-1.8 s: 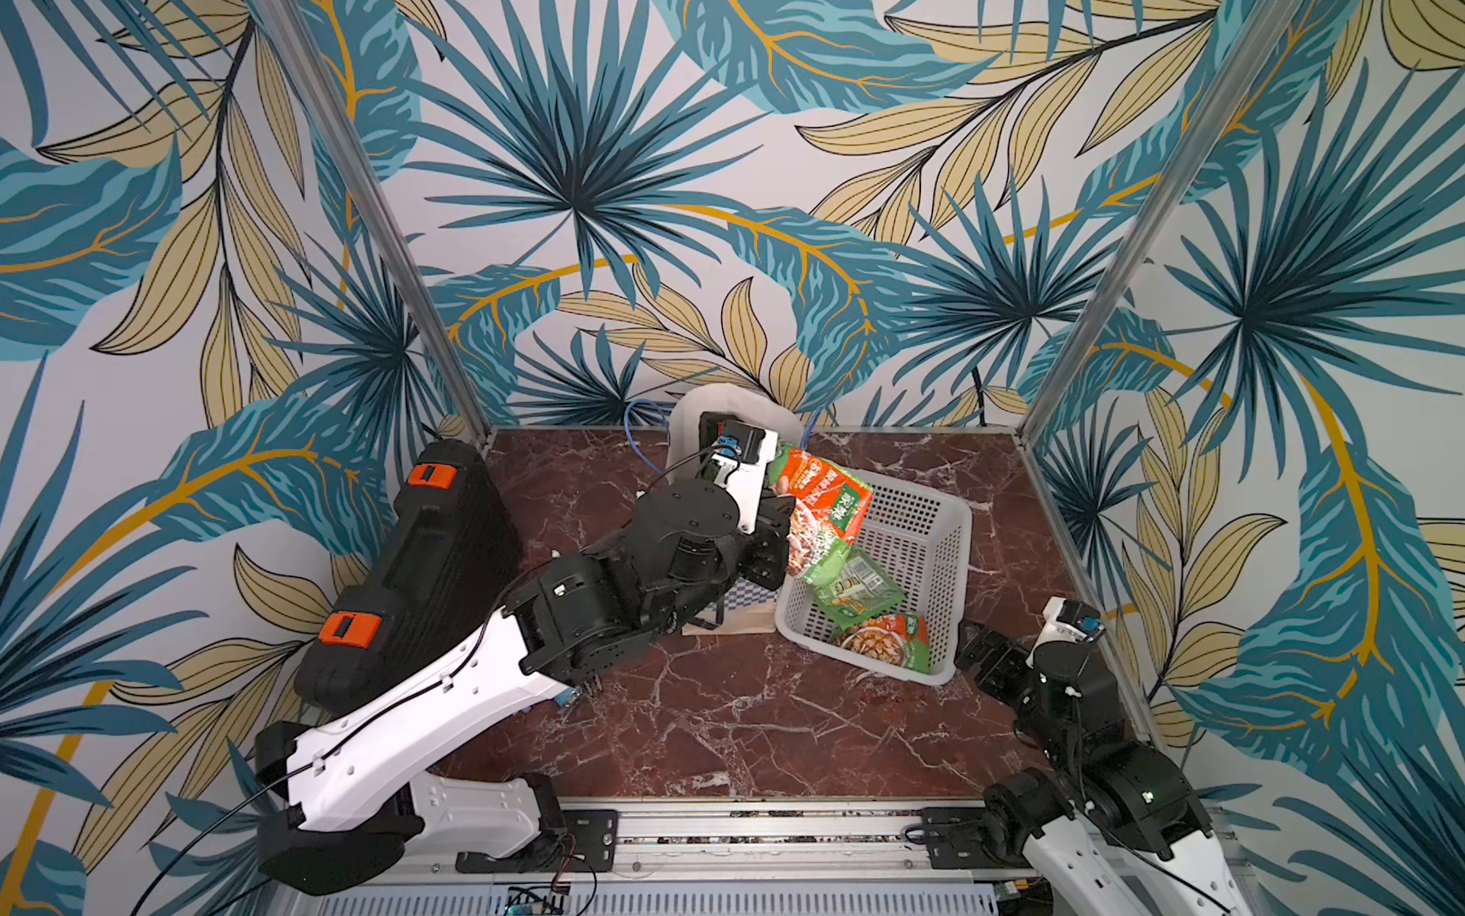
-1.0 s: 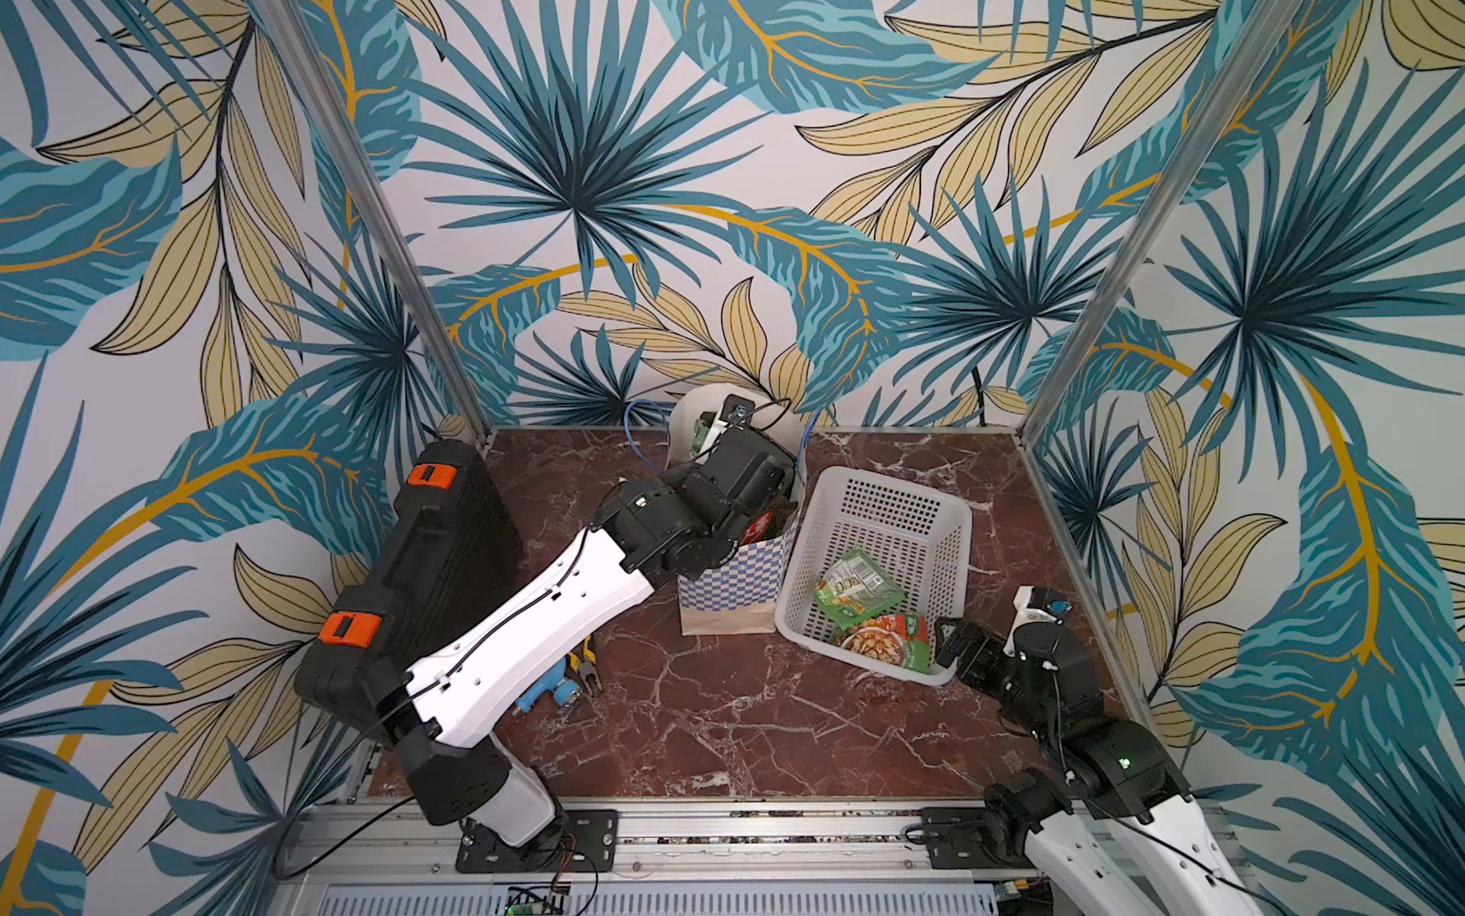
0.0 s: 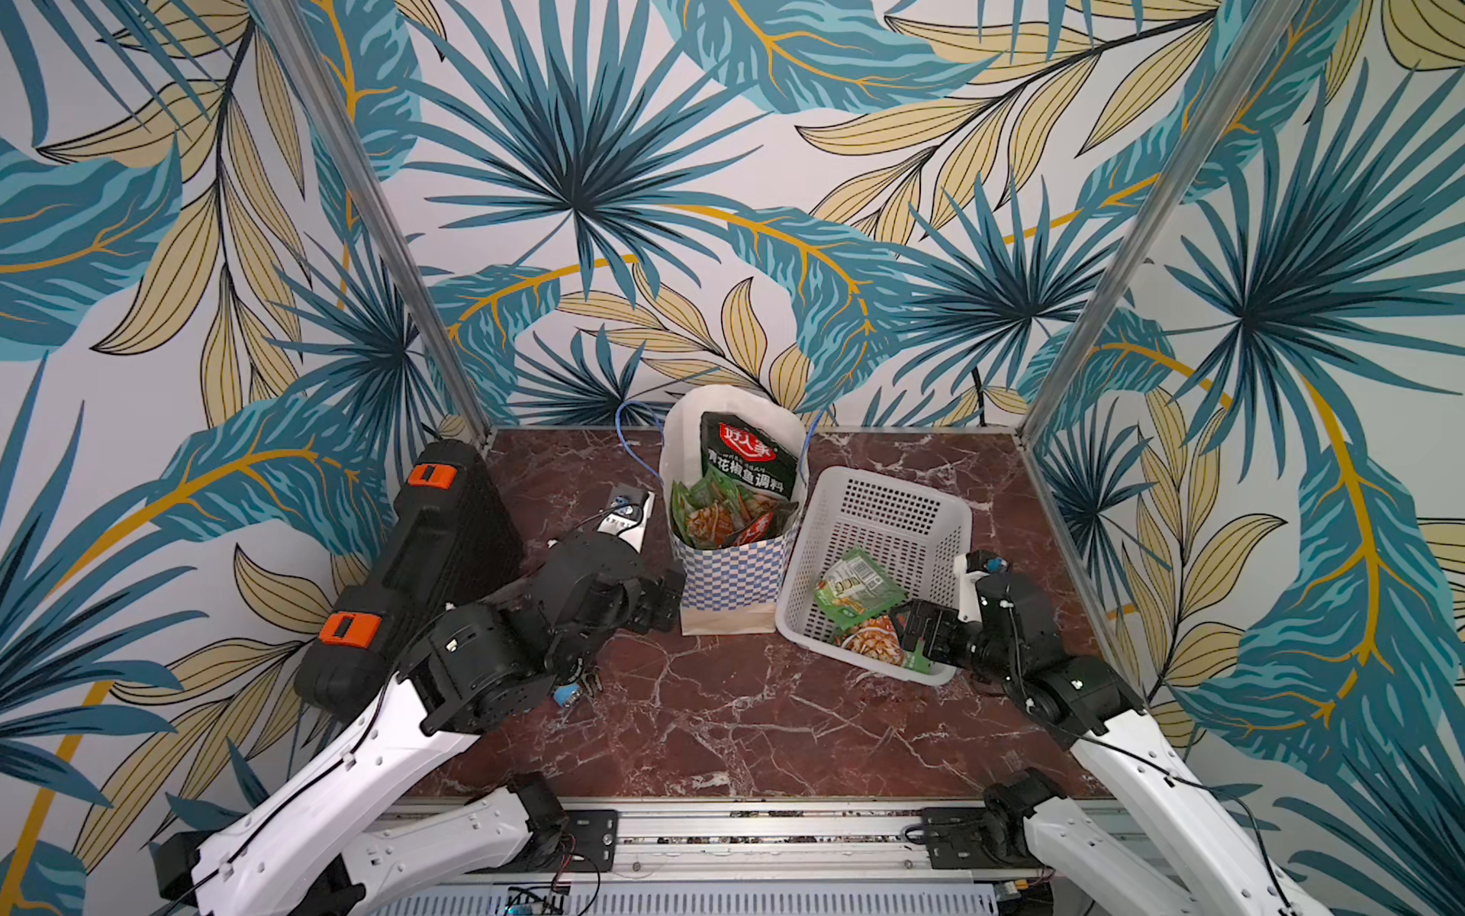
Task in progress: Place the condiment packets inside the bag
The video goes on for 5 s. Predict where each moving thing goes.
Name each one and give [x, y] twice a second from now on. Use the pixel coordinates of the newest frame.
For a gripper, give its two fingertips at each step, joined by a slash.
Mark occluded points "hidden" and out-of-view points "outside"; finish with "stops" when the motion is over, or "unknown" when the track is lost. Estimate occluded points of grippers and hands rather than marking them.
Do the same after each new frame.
green and yellow condiment packet: [854, 589] [854, 589] [854, 591] [857, 594] [870, 590] [872, 589] [876, 585] [878, 558] [855, 511] [795, 469] [735, 466]
left gripper: [680, 595]/[652, 572] [623, 593]/[581, 577] [620, 600]/[579, 586] stops
right gripper: [895, 639]/[904, 607] [865, 607]/[881, 579] [833, 600]/[842, 570] [833, 611]/[841, 583] [847, 593]/[853, 570] [840, 574]/[849, 562] [846, 571]/[853, 558] [855, 552]/[857, 537] [841, 513]/[841, 500] [785, 458]/[785, 449] [728, 438]/[728, 421]

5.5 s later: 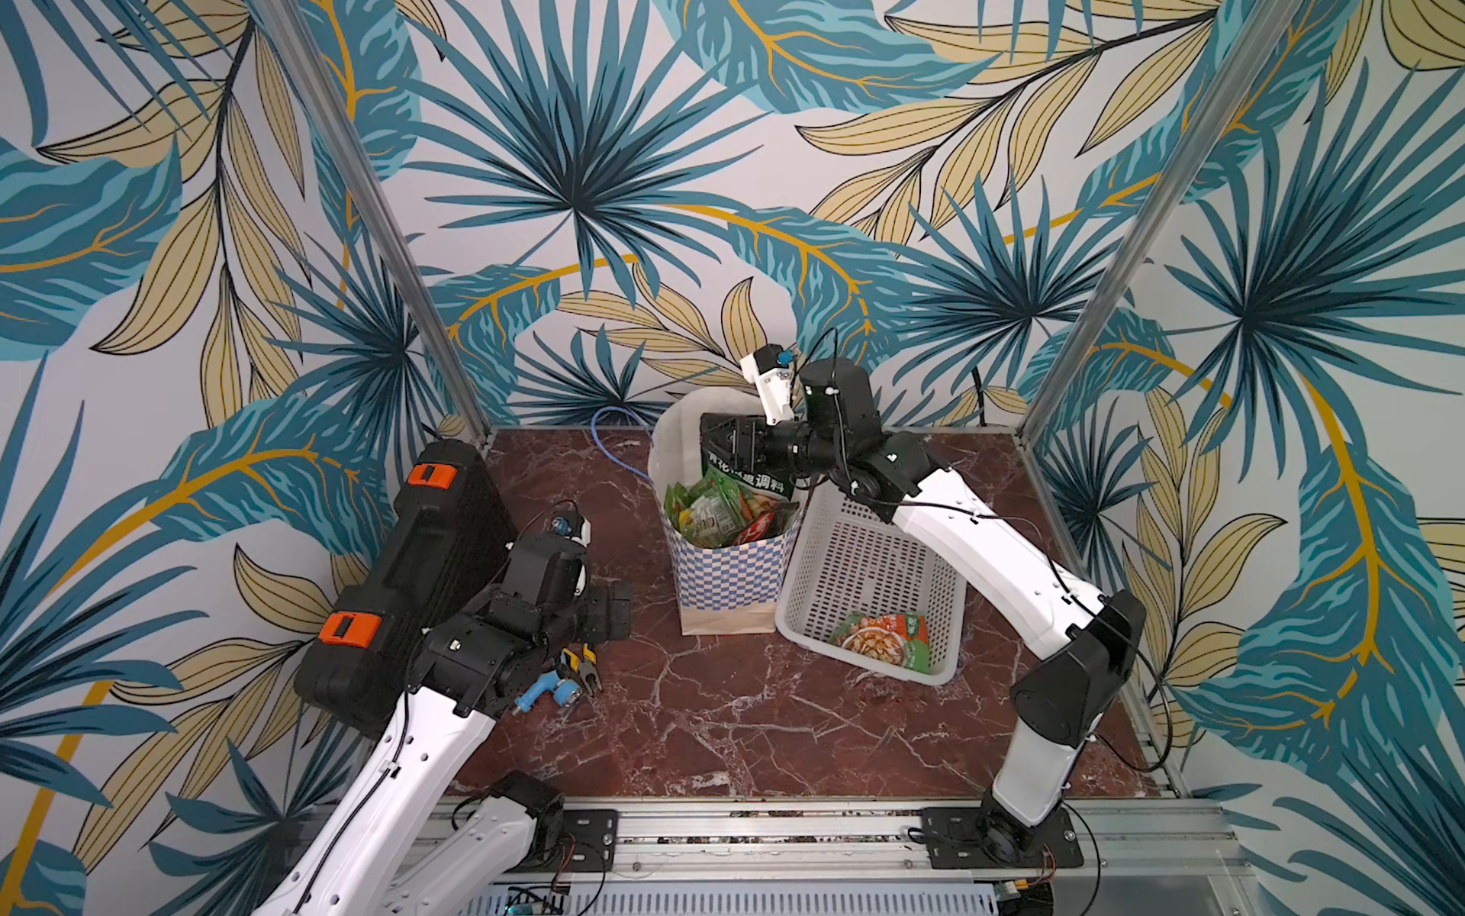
green and orange soup packet: [884, 639] [884, 639] [879, 631] [875, 623] [872, 614] [872, 607] stops
left gripper: [632, 602]/[591, 586] [645, 616]/[623, 593] [649, 618]/[628, 594] stops
right gripper: [705, 456]/[705, 421] [769, 513]/[769, 488] [794, 541]/[799, 518] [820, 569]/[828, 548] [846, 589]/[857, 570] [874, 577]/[881, 556] [878, 600]/[883, 578] [877, 601]/[882, 579] stops

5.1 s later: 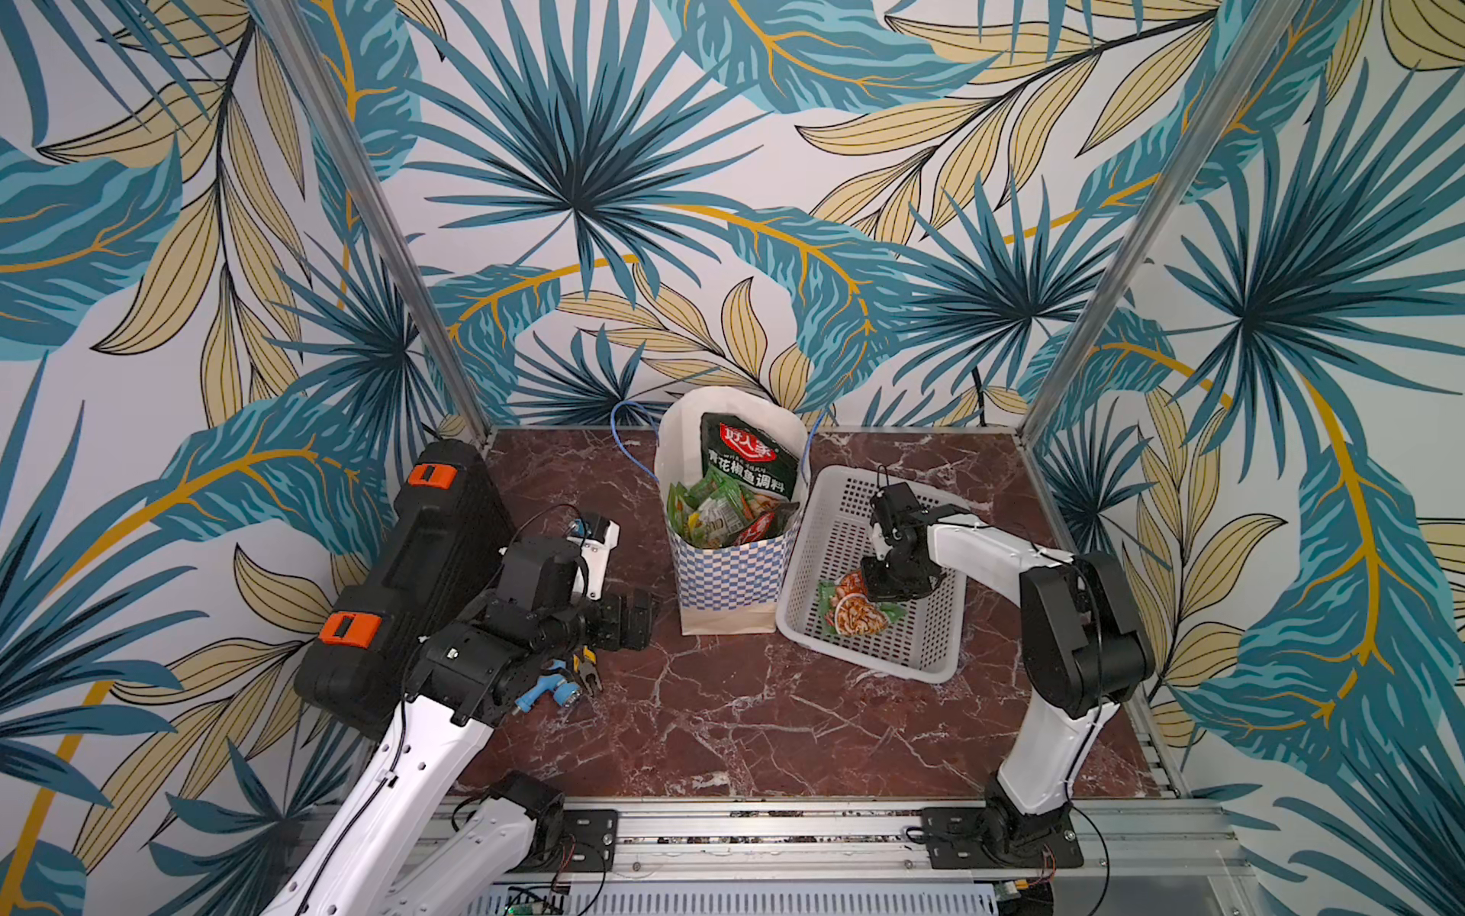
green and orange soup packet: [863, 602] [865, 565] [879, 524] [893, 483] [809, 460] [752, 456] [733, 468] [735, 494] [739, 507] stops
left gripper: [655, 621]/[639, 595] [655, 621]/[639, 595] [655, 621]/[639, 595] [655, 621]/[639, 595] [655, 621]/[639, 595] [655, 621]/[639, 595] [655, 621]/[639, 595] [650, 623]/[634, 598] [628, 628]/[605, 604] [620, 618]/[584, 600] [626, 596]/[580, 587]
right gripper: [868, 593]/[872, 579] [886, 565]/[887, 552] [908, 528]/[909, 516] [929, 490]/[932, 481] [849, 462]/[852, 453] [782, 467]/[787, 456] [742, 474]/[748, 464] [736, 481]/[738, 460] [803, 526]/[792, 486] [880, 580]/[870, 535] [925, 611]/[929, 568]

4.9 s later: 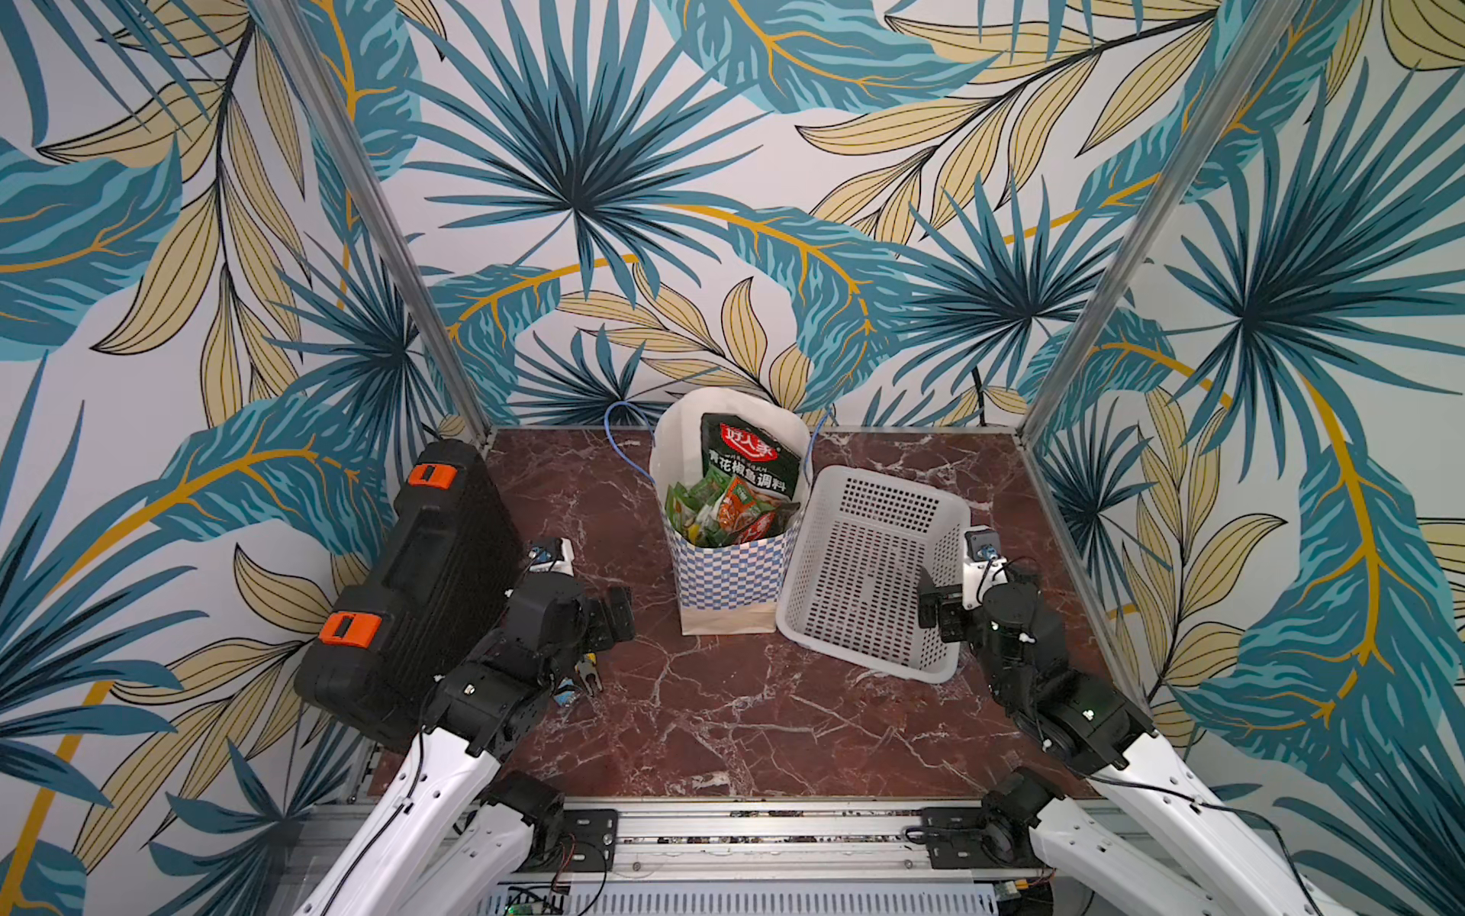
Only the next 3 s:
left gripper: [630, 598]/[584, 589] [605, 584]/[560, 578] [602, 582]/[556, 577] [610, 573]/[563, 569] [623, 575]/[575, 568] [625, 559]/[577, 552] [625, 559]/[577, 552]
right gripper: [923, 614]/[925, 570] [943, 595]/[956, 555] [936, 602]/[952, 561] [931, 597]/[949, 555] [923, 582]/[938, 538] stops

